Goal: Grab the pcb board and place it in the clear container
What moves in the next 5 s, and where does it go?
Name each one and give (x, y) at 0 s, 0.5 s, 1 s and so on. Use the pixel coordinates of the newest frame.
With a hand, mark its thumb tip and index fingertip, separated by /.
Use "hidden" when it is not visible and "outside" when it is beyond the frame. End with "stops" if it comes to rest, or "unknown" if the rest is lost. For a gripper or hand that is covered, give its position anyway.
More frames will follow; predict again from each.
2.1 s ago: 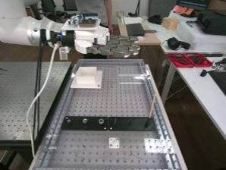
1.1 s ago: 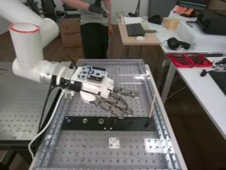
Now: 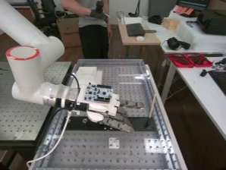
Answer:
human hand (black glove) on the left: (106, 20)/(110, 17) (106, 22)/(110, 19) (106, 23)/(110, 20) (107, 23)/(111, 20) (107, 24)/(111, 20) (107, 24)/(112, 19) (107, 23)/(112, 19) (108, 23)/(112, 18) (107, 23)/(112, 19) (107, 24)/(111, 20) (106, 25)/(111, 21)

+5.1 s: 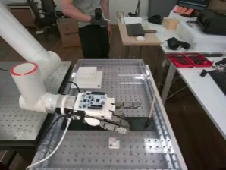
robot's hand: (113, 120) (114, 121) (114, 121) (115, 121) (115, 120) (113, 122) (115, 122) (116, 121) (115, 123) stops

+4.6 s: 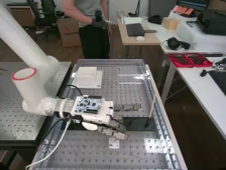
small dark pcb board: hidden hidden hidden hidden hidden hidden hidden hidden hidden (133, 62) (137, 53)
five-fingered robot hand: (115, 122)/(141, 107) (115, 122)/(141, 108) (115, 123)/(142, 109) (116, 122)/(142, 108) (116, 122)/(142, 106) (116, 121)/(142, 106) (117, 121)/(142, 105) (119, 118)/(145, 99) (123, 103)/(147, 76) (129, 73)/(147, 42) (135, 51)/(146, 21)
human hand (black glove) on the left: (107, 27)/(112, 22) (107, 27)/(112, 22) (107, 27)/(112, 22) (107, 27)/(112, 22) (107, 26)/(112, 22) (107, 27)/(112, 22) (107, 27)/(112, 22) (108, 21)/(112, 15) (109, 10)/(112, 6) outside (115, 0)/(117, 0)
human hand (bare) on the right: (108, 35)/(109, 38) (109, 35)/(109, 38) (109, 35)/(109, 38) (109, 35)/(109, 38) (109, 35)/(110, 38) (109, 35)/(110, 38) (109, 35)/(110, 38) (109, 35)/(110, 38) (109, 35)/(110, 38) (108, 32)/(109, 36) (108, 28)/(110, 32)

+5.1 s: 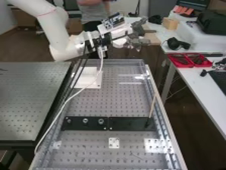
small dark pcb board: (138, 50) (137, 51) (140, 66) (142, 75) (141, 78) stops
five-fingered robot hand: (136, 48)/(147, 19) (135, 49)/(145, 25) (138, 64)/(148, 41) (139, 73)/(149, 52) (137, 72)/(150, 52) (132, 56)/(149, 37) (130, 46)/(152, 37) (131, 40)/(156, 32) (132, 40)/(156, 33) stops
human hand (black glove) on the left: (115, 0)/(117, 0) (115, 7)/(119, 6) (116, 11)/(119, 10) (116, 14)/(119, 12) (115, 8)/(118, 7) outside outside outside outside outside outside
human hand (bare) on the right: (108, 28)/(110, 32) (108, 30)/(110, 34) (109, 32)/(110, 37) (109, 34)/(109, 38) (112, 31)/(113, 35) (128, 27)/(133, 28) outside outside outside outside outside

